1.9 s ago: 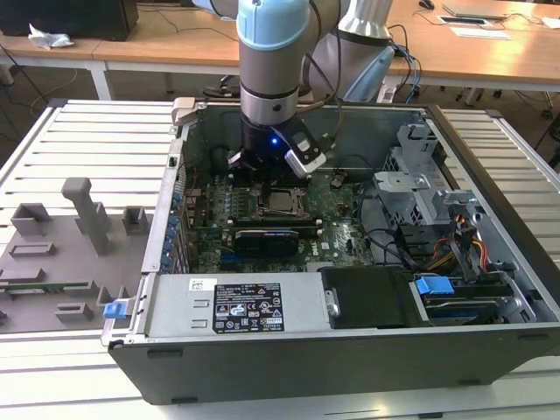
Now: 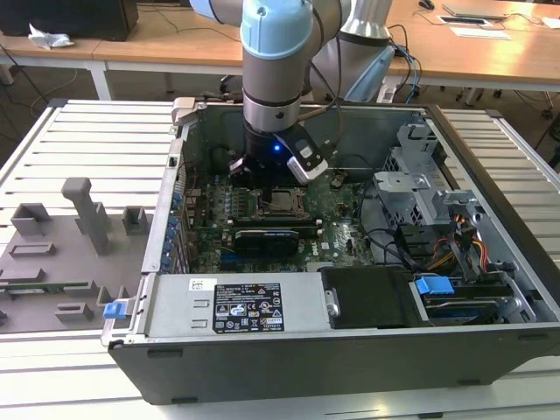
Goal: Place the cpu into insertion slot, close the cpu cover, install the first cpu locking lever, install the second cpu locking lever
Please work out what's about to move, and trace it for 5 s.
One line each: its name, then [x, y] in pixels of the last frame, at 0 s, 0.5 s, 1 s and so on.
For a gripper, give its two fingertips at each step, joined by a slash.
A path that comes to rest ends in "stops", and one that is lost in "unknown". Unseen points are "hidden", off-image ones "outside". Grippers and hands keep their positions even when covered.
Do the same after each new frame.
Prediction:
gripper: [267, 200]/[267, 200] [267, 196]/[267, 196] [273, 197]/[272, 197] [279, 197]/[279, 197] [279, 199]/[279, 199] [282, 202]/[281, 202] [286, 197]/[285, 197] [286, 191]/[286, 191] stops

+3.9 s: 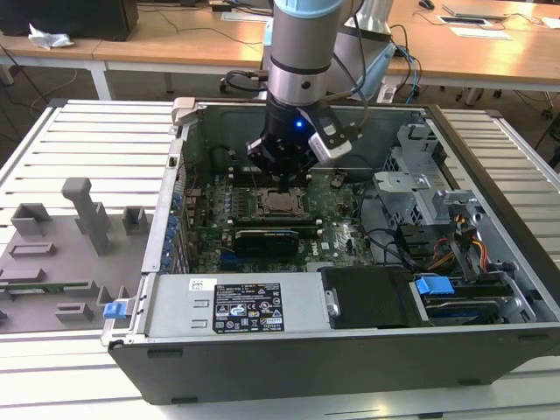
gripper: [283, 190]/[282, 190] [283, 189]/[283, 189] [283, 189]/[283, 189] [283, 189]/[283, 189] [283, 189]/[283, 189] [278, 189]/[278, 189] [265, 186]/[264, 186] [255, 184]/[255, 184] [243, 182]/[242, 182] [244, 180]/[244, 180] [245, 178]/[244, 178]

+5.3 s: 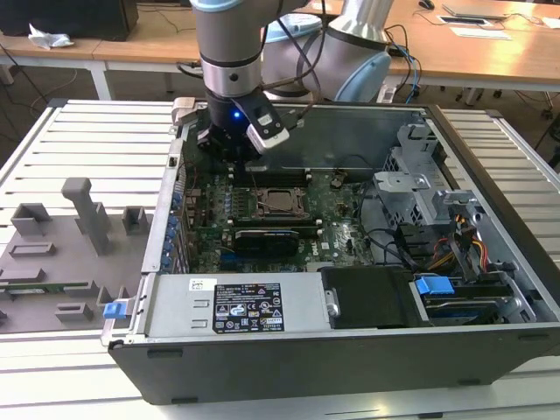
thin metal locking lever: [253, 178] [256, 177] [264, 178] [275, 180] stops
gripper: [242, 176]/[241, 176] [242, 173]/[242, 173] [256, 174]/[255, 174] [269, 178]/[269, 178] [279, 180]/[279, 180] [282, 178]/[282, 178] [283, 176]/[283, 176] [284, 177]/[284, 178] [286, 178]/[286, 178] [287, 181]/[287, 181] [288, 182]/[288, 182]

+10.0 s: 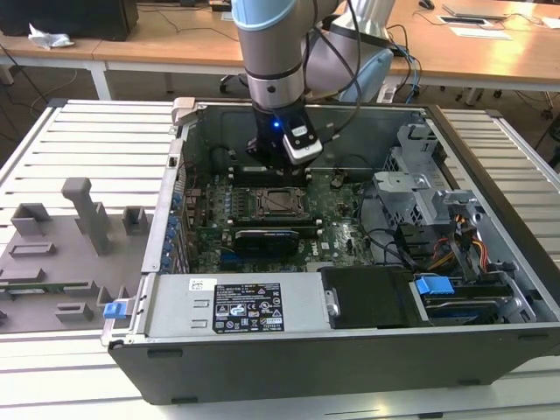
gripper: [290, 184]/[290, 184] [290, 186]/[290, 186] [285, 187]/[284, 187] [283, 189]/[283, 189] [282, 198]/[281, 198] [282, 201]/[281, 201] [282, 196]/[282, 196] stops

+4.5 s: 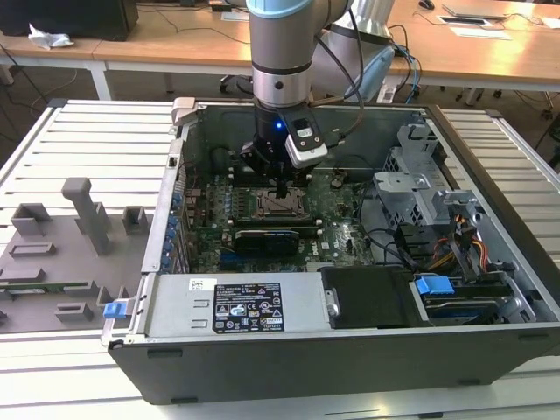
gripper: [282, 196]/[282, 196] [283, 192]/[282, 192] [283, 195]/[283, 195] [283, 202]/[283, 202] [278, 205]/[278, 205] [277, 206]/[276, 206] [274, 210]/[274, 210] [269, 212]/[269, 212] [262, 215]/[262, 215] stops

